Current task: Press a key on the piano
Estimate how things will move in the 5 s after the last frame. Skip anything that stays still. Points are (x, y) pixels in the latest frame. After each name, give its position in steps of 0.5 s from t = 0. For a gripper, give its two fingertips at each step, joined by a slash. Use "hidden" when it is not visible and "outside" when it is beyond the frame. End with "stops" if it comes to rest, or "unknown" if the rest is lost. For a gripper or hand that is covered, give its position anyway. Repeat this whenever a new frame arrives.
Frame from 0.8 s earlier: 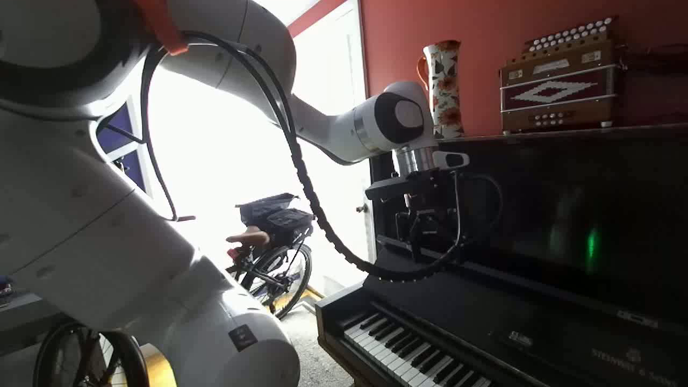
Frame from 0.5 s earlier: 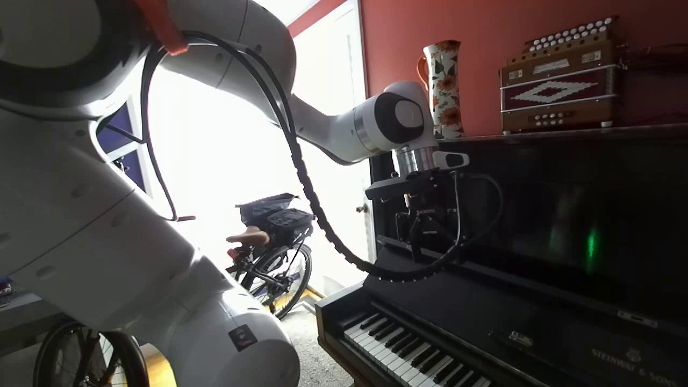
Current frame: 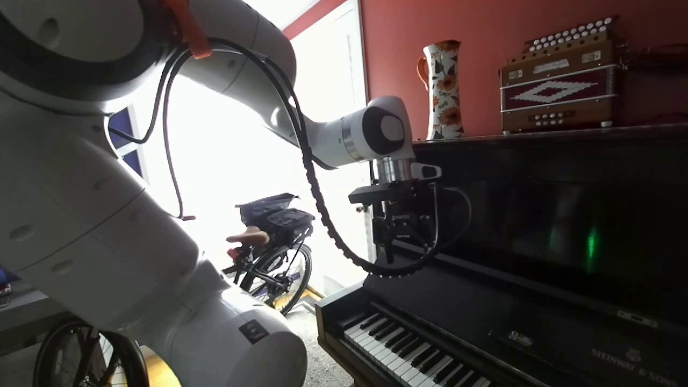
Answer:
gripper: (434, 266)/(396, 265) (369, 278)/(337, 272) (369, 277)/(337, 272) (356, 286)/(327, 281) (355, 290)/(327, 284) (355, 310)/(337, 304) (360, 328)/(358, 327) (362, 333)/(362, 333) (360, 338)/(360, 338) (362, 342)/(361, 342) (362, 344)/(362, 344)

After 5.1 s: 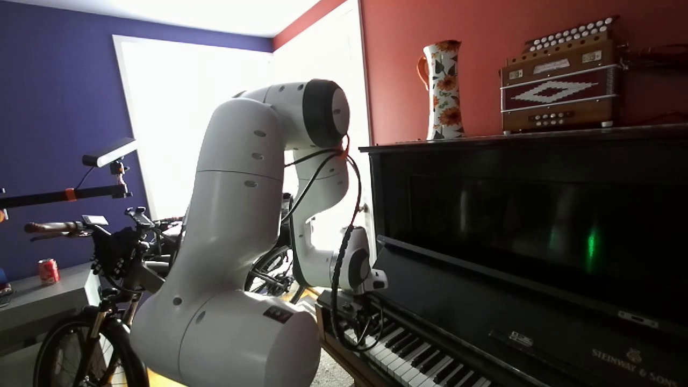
gripper: (362, 344)/(362, 344) (362, 347)/(362, 347) (362, 347)/(362, 347) (362, 347)/(362, 347) (363, 345)/(363, 345) (368, 334)/(367, 334) (374, 327)/(364, 321) (380, 320)/(358, 309) (375, 303)/(352, 295) (370, 285)/(347, 278) (364, 269)/(340, 263)

